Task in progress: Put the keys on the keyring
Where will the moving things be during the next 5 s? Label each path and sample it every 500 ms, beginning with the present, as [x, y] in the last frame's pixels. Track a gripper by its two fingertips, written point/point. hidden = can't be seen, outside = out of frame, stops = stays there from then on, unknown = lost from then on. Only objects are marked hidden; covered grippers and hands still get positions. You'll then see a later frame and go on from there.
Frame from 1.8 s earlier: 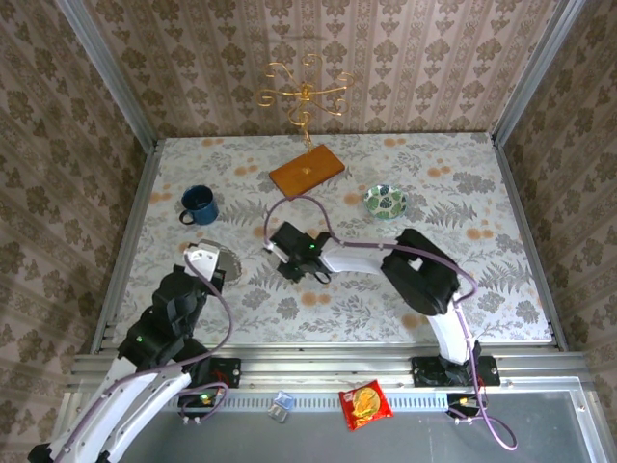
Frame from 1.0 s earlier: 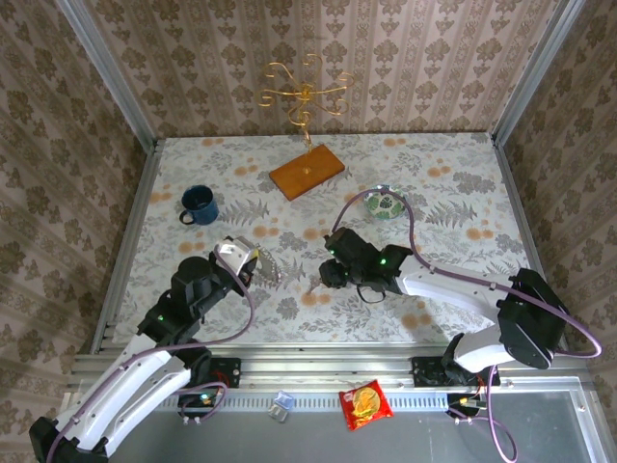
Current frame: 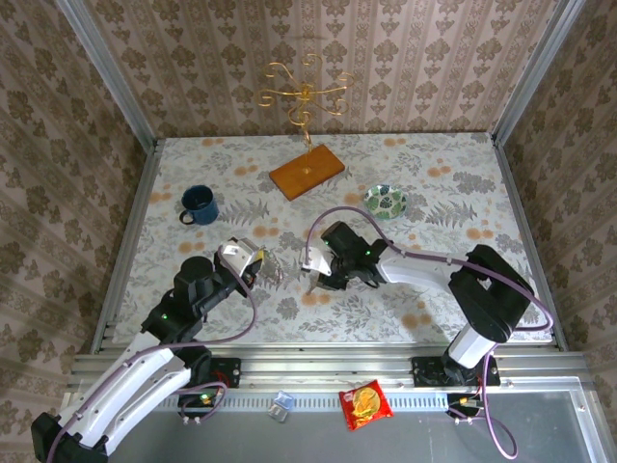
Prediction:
key with dark tag: [315, 284] [315, 284] [315, 284] [315, 284] [334, 296] [343, 306] [338, 299] [335, 295] stops
robot's right gripper: [319, 280]/[321, 271] [326, 285]/[326, 275] [320, 284]/[319, 277] [321, 282]/[321, 282] [331, 285]/[331, 285] [346, 305]/[347, 304] [333, 287]/[334, 287] [330, 287]/[335, 283] stops

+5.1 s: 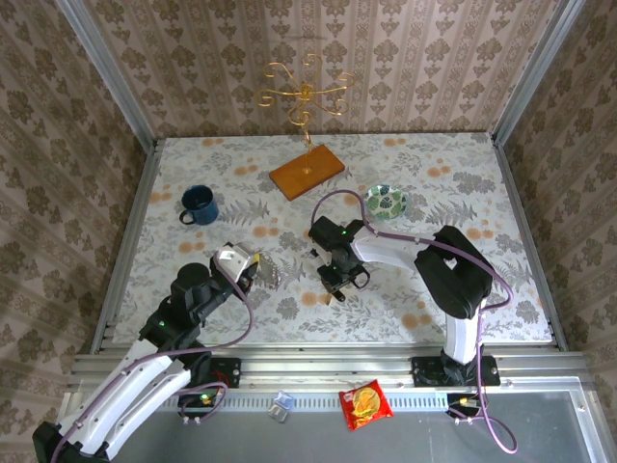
large metal keyring with yellow handle: [258, 266] [258, 266] [259, 267] [260, 267] [260, 267] [260, 267] [261, 268] [266, 270] [282, 281] [289, 284] [292, 283]
key with dark tag: [335, 295] [331, 295] [331, 295] [331, 295] [331, 295] [331, 295] [331, 295] hidden [323, 278] [310, 273] [298, 270]
robot's left gripper: [256, 253]/[257, 254] [257, 254]/[257, 254] [257, 254]/[257, 254] [257, 254]/[258, 254] [257, 254]/[258, 255] [258, 254]/[258, 255] [258, 254]/[258, 255] [261, 256]/[262, 256] [278, 266]/[278, 266] [285, 269]/[285, 270] [287, 269]/[287, 270]
robot's right gripper: [332, 287]/[338, 284] [332, 285]/[335, 284] [331, 284]/[333, 283] [330, 283]/[332, 282] [332, 285]/[335, 283] [331, 285]/[334, 283] [332, 284]/[333, 284] [329, 276]/[330, 276] [323, 269]/[324, 269] [311, 267]/[312, 266] [300, 265]/[300, 264]

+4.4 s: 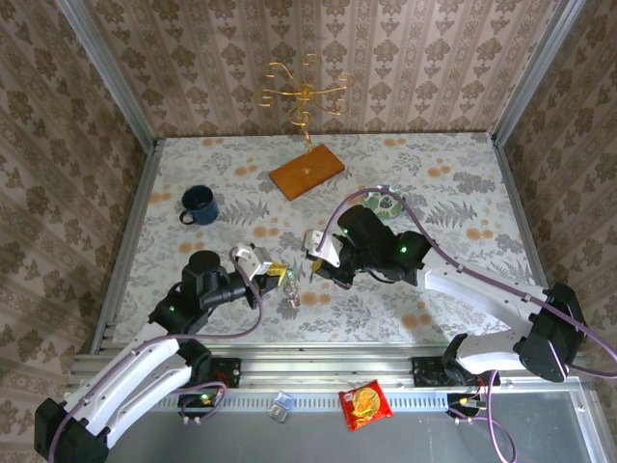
key with dark tag: [312, 274] [299, 270] [295, 269] [294, 269] [294, 269] [293, 270] [292, 270] hidden [299, 276] stops
robot's right gripper: [314, 268]/[314, 267] [302, 264]/[302, 263] [298, 266]/[298, 265] [297, 262]/[297, 261] [297, 262]/[297, 262] [295, 264]/[295, 264] [295, 265]/[295, 264] [295, 274]/[295, 266] [305, 263]/[306, 254] [298, 270]/[298, 265] [299, 271]/[299, 270]

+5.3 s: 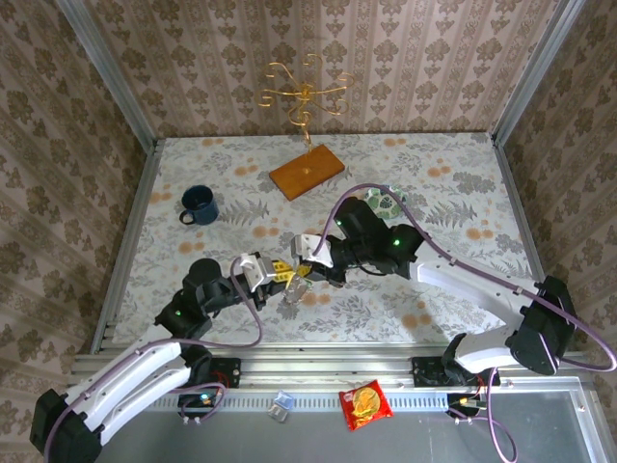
robot's right gripper: [299, 273]/[299, 272] [294, 272]/[294, 272] [308, 270]/[308, 260] [299, 278]/[299, 268] [297, 275]/[297, 275] [299, 275]/[299, 274] [305, 280]/[306, 270] [303, 276]/[304, 269] [305, 284]/[307, 271] [303, 275]/[305, 268] [305, 272]/[305, 271]

